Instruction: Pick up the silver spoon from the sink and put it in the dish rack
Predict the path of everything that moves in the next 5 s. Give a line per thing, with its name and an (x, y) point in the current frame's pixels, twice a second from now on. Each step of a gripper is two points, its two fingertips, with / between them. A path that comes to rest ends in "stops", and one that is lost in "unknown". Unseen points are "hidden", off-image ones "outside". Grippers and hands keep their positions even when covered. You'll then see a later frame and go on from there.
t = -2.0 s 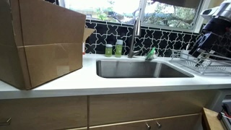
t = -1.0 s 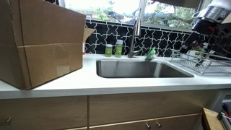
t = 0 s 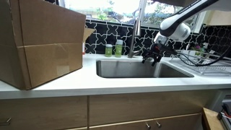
gripper: (152, 66)/(143, 63) (151, 66)/(142, 64) (148, 70)/(139, 69) (140, 77)/(134, 77) (134, 81)/(128, 82) (130, 84)/(123, 85) (128, 86)/(122, 87) (126, 87)/(121, 88) (125, 86)/(120, 88) (125, 86)/(121, 88) (125, 86)/(122, 87)

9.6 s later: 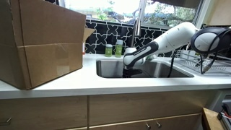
gripper: (125, 87)/(125, 87) (125, 86)/(124, 86) (125, 84)/(125, 84) (126, 82)/(124, 83) (128, 84)/(123, 86) (127, 86)/(124, 87) (125, 87)/(125, 87) (125, 85)/(125, 85) (126, 83)/(125, 83) (127, 81)/(126, 82) (130, 82)/(124, 84)

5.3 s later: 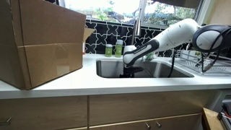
gripper: (130, 83)/(123, 85) (129, 84)/(122, 86) (126, 85)/(122, 87) (123, 85)/(122, 85) (123, 85)/(122, 86) (124, 86)/(121, 87) (125, 85)/(118, 87) (123, 86)/(119, 87) (121, 86)/(121, 86) (121, 84)/(121, 84) (128, 77)/(127, 78)

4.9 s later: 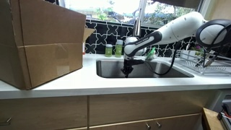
silver spoon: hidden hidden hidden hidden hidden (144, 80) (155, 77) (158, 76) (161, 74) (169, 69) (174, 60)
gripper: (127, 78)/(126, 78) (136, 78)/(136, 79) (143, 80)/(142, 80) (141, 80)/(140, 81) (139, 79)/(138, 79) (143, 72)/(142, 72) (156, 68)/(156, 69) (158, 68)/(158, 68) (160, 65)/(159, 65) (169, 56)/(168, 56) (176, 47)/(176, 47)

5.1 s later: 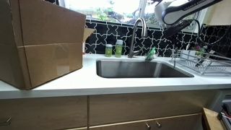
silver spoon: (175, 59) (175, 58) (178, 51) (181, 43) (185, 37) (191, 38) (191, 40) (190, 42) (190, 43) (188, 46) (187, 49)
gripper: (177, 47)/(176, 47) (177, 46)/(176, 46) (185, 31)/(184, 31) (190, 26)/(189, 26) (191, 26)/(190, 26) (199, 23)/(198, 24) (197, 26)/(196, 27) (196, 29)/(195, 29) (195, 31)/(195, 31) (193, 32)/(193, 33) (190, 36)/(189, 36)

